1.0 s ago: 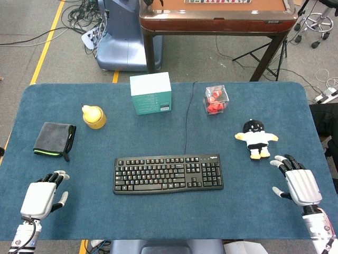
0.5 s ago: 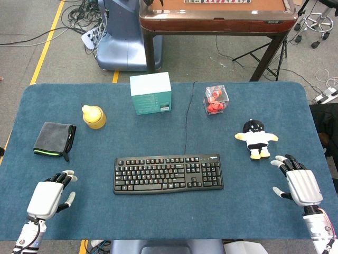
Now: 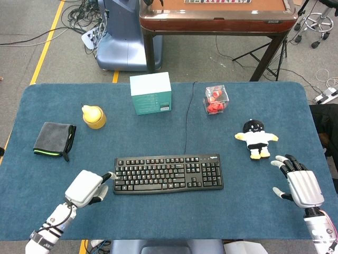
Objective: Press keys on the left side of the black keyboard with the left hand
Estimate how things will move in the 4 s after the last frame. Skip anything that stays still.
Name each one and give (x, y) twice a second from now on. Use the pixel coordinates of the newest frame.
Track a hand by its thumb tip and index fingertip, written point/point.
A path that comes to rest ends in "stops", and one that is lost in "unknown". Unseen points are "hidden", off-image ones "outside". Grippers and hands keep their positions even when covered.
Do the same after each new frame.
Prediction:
left robot hand: (107, 187)/(116, 178) (123, 179)/(137, 162) (125, 180)/(138, 162) (125, 180)/(136, 163) (124, 181)/(134, 163) (127, 178)/(138, 159) (100, 182)/(108, 160) (71, 190)/(74, 170) (64, 194)/(66, 175)

